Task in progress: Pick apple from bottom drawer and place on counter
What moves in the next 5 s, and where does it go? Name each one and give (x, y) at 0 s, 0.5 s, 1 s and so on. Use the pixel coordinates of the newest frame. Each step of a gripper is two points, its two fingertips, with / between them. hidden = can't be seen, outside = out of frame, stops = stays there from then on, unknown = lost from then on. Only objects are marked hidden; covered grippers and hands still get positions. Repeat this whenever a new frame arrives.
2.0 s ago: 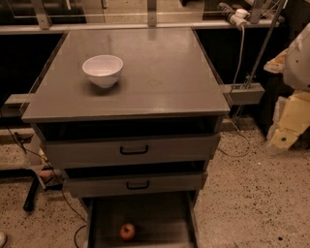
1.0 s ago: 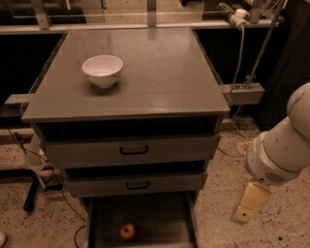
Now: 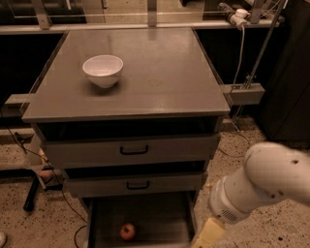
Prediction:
yellow two-finger gripper: (192, 246)/(207, 186) (175, 246)/(189, 195) (172, 246)/(189, 190) (159, 246)/(179, 199) (147, 246)/(173, 202) (144, 246)/(170, 206) (144, 246)/(170, 212) (145, 246)/(167, 220) (143, 246)/(164, 223) (137, 246)/(161, 221) (128, 246)/(155, 217)

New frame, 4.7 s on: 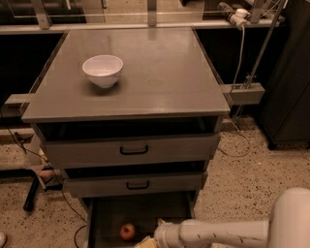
yellow two-finger gripper: (133, 246)/(158, 219) (126, 245)/(154, 217) (121, 243)/(148, 217) (114, 246)/(144, 218) (111, 242)/(142, 216) (111, 242)/(142, 215) (111, 243)/(141, 215) (111, 242)/(141, 215) (112, 242)/(141, 215) (114, 241)/(141, 217) (120, 233)/(139, 217)

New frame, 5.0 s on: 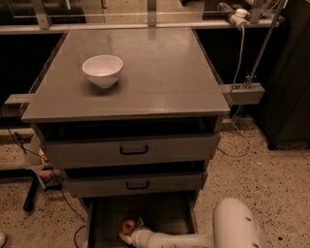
red apple: (129, 227) (130, 226) (130, 226) (129, 227) (135, 225) (145, 219) (157, 212) (159, 211) (165, 208) (170, 208) (175, 207)
yellow two-finger gripper: (120, 233)/(139, 217) (121, 232)/(139, 218) (121, 232)/(139, 218) (120, 232)/(138, 219) (125, 230)/(144, 217) (135, 224)/(154, 213) (147, 216)/(167, 205) (149, 215)/(169, 204) (155, 212)/(175, 202) (159, 211)/(180, 201) (163, 211)/(185, 201)

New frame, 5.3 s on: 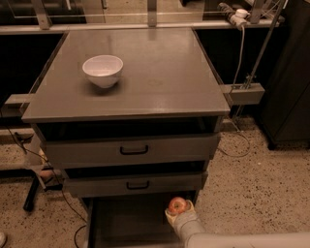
red apple: (178, 206) (181, 199) (185, 192) (186, 186) (186, 184) (189, 172) (191, 157) (191, 142) (189, 125) (189, 104) (193, 76)
yellow two-finger gripper: (166, 210)/(188, 200) (168, 204)/(192, 193) (170, 196)/(196, 185) (171, 190)/(198, 178) (171, 188)/(198, 175) (173, 176)/(202, 163) (174, 162)/(204, 148) (174, 147)/(204, 131) (171, 131)/(203, 113) (171, 112)/(205, 91) (173, 88)/(211, 63)

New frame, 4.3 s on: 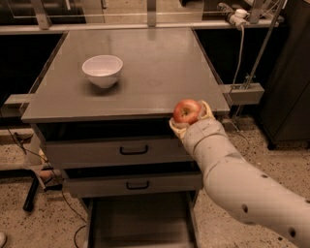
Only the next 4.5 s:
red apple: (187, 113) (191, 85) (190, 76) (186, 76) (179, 81) (172, 88) stops
yellow two-finger gripper: (170, 120)/(202, 101) (172, 96)/(209, 73) (170, 87)/(207, 65) (167, 86)/(202, 67) (162, 90)/(195, 72) (156, 96)/(187, 79) stops

